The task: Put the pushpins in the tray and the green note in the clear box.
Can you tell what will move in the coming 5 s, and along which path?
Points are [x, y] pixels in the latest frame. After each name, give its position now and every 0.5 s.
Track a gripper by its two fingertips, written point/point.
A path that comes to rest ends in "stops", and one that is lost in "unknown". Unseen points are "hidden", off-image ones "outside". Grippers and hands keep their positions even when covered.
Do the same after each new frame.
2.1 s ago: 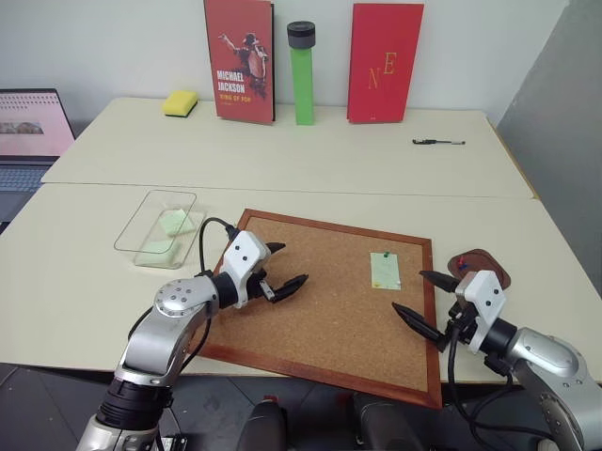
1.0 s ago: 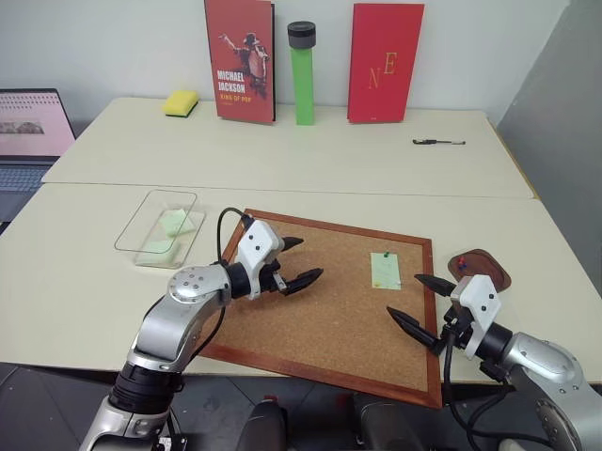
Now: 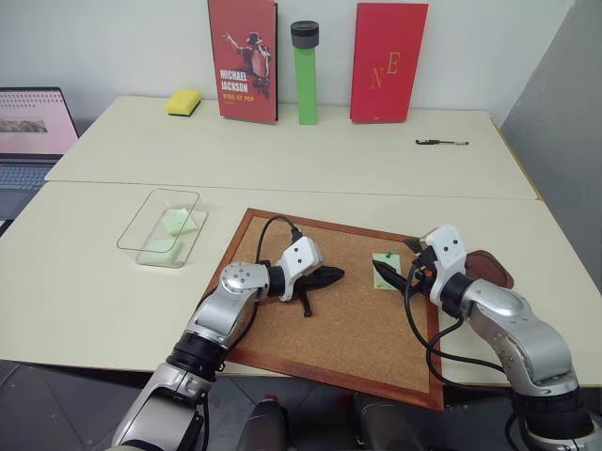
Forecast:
green pushpin: [388, 255] [387, 254] [387, 254] [390, 248] [394, 241] hidden hidden [476, 260] hidden [474, 258] hidden
right gripper: [372, 260]/[404, 241] [378, 260]/[398, 247] [384, 253]/[391, 249] [388, 250]/[391, 246] [406, 246]/[409, 242] [441, 256]/[444, 253] [476, 265]/[479, 263] [467, 275]/[493, 257] [427, 277]/[455, 263] [397, 290]/[416, 276] [399, 282]/[412, 271]

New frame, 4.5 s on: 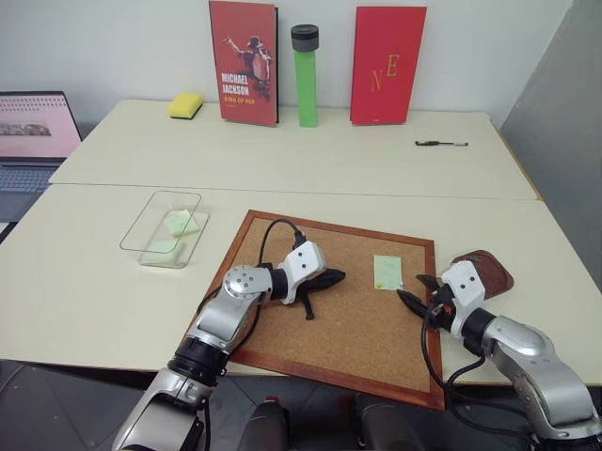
white pushpin: [401, 284] [402, 276] [403, 269] [417, 264] [481, 269] [483, 270] stops
yellow pushpin: [379, 285] [379, 284] [378, 284] [378, 284] [378, 284] [378, 284] [378, 284] [379, 284] [379, 284] [379, 283] [376, 268]
green paper note: [388, 272] [388, 272] [387, 271] [386, 270] [386, 270] [387, 271] [387, 271] [388, 271] [388, 271] [388, 270] [384, 259]
right gripper: [397, 290]/[416, 276] [399, 282]/[412, 271] [400, 273]/[409, 266] [414, 267]/[419, 263] [477, 272]/[483, 270] [483, 282]/[499, 267] [454, 278]/[476, 260] [379, 283]/[396, 268] [373, 284]/[389, 269] [373, 284]/[385, 274] [374, 268]/[378, 264]

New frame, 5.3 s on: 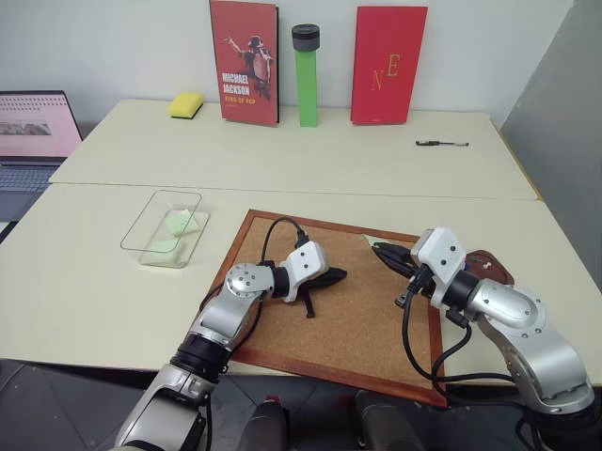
yellow pushpin: [373, 246] [372, 235] [368, 231] [363, 226] [368, 214] [383, 197] hidden hidden hidden [477, 278] hidden
green paper note: [378, 242] [374, 229] [368, 227] [362, 223] [366, 224] [370, 226] [372, 231] [372, 235] [370, 233] [318, 189] [210, 187]
left gripper: [347, 272]/[347, 274] [328, 233]/[334, 248] [353, 200]/[362, 231] [373, 208]/[371, 233] [371, 220]/[370, 233] [369, 231]/[370, 233] [371, 234]/[372, 236] [372, 238]/[372, 240] [370, 237]/[370, 239] [315, 194]/[315, 195] [206, 192]/[207, 194]
right gripper: [372, 248]/[374, 243] [370, 236]/[373, 231] [366, 232]/[369, 227] [361, 227]/[364, 223] [366, 214]/[369, 210] [381, 197]/[384, 194] [439, 238]/[442, 234] [485, 272]/[488, 268] [472, 278]/[493, 262] [408, 236]/[440, 197] [327, 247]/[347, 205]

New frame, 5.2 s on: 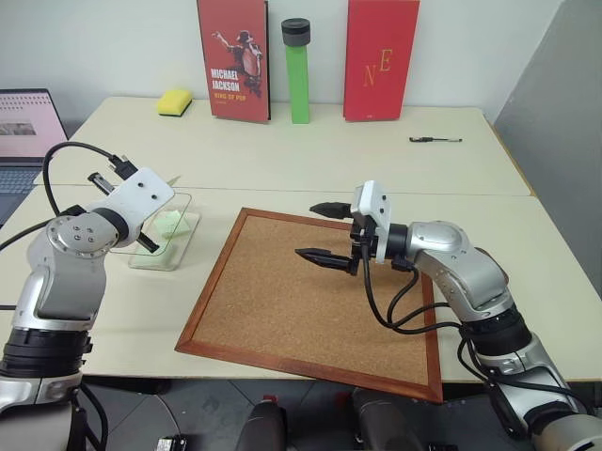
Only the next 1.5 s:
green paper note: [167, 186] [148, 212] [149, 241] hidden
left gripper: [162, 192]/[164, 194] [142, 218]/[145, 220] [131, 212]/[155, 230] [183, 182]/[225, 206]
right gripper: [294, 251]/[309, 209] [283, 257]/[297, 214] [283, 253]/[298, 210] [312, 228]/[336, 192]

